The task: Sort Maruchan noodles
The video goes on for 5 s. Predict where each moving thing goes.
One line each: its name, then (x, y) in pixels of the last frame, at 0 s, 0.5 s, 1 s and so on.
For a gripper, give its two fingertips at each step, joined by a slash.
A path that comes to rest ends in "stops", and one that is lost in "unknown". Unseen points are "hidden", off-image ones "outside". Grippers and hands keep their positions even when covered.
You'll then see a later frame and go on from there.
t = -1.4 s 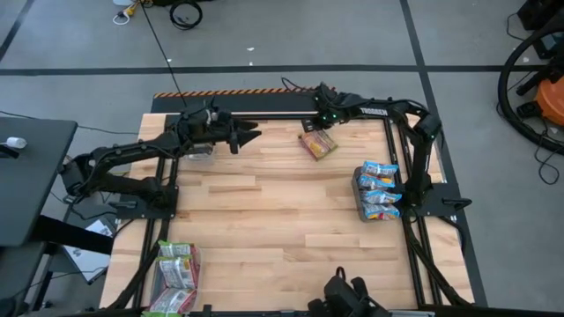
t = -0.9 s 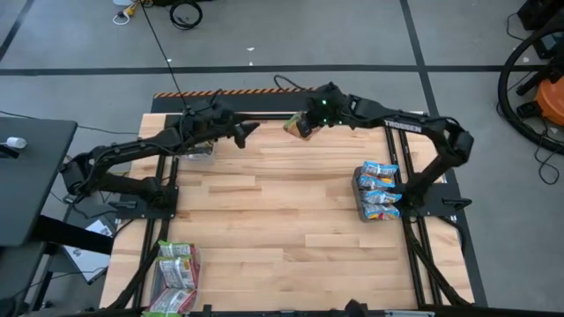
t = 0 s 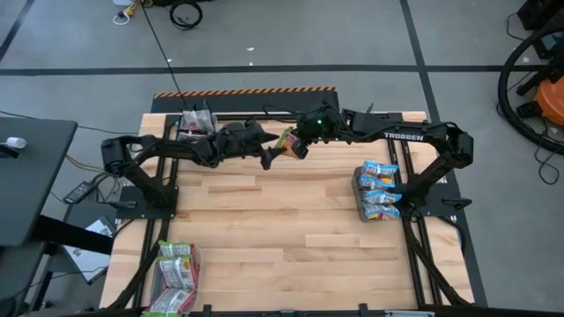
pink and green noodle packet: (291, 144) (290, 143) (287, 153) (263, 204) (205, 257) (179, 271) (178, 274) (179, 278) stops
robot's left gripper: (279, 136)/(286, 148) (293, 138)/(296, 145) (293, 139)/(295, 145) (265, 193)/(262, 202) (193, 274)/(186, 282) (174, 273)/(171, 282) (185, 277)/(183, 285) (181, 272)/(176, 288) (223, 237)/(218, 254) (278, 177)/(278, 180) (255, 147)/(255, 147)
robot's right gripper: (292, 132)/(292, 132) (291, 133)/(292, 133) (293, 128)/(298, 121) (322, 121)/(327, 111) (311, 154)/(316, 145) (294, 200)/(300, 190) (293, 210)/(299, 200) (296, 212)/(301, 201) (291, 183)/(293, 175) (284, 174)/(284, 174) (334, 170)/(334, 170)

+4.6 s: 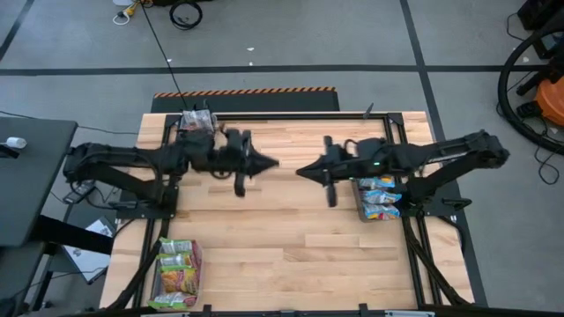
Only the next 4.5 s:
robot's left gripper: (279, 167)/(279, 167) (249, 147)/(249, 148) (244, 157)/(244, 159) (208, 171)/(208, 172) (212, 183)/(211, 184) (216, 192)/(216, 193) stops
robot's right gripper: (293, 174)/(293, 174) (340, 171)/(340, 169) (346, 171)/(346, 170) (359, 170)/(358, 169) (363, 176)/(363, 175) (365, 182)/(364, 181) (354, 186)/(354, 185) stops

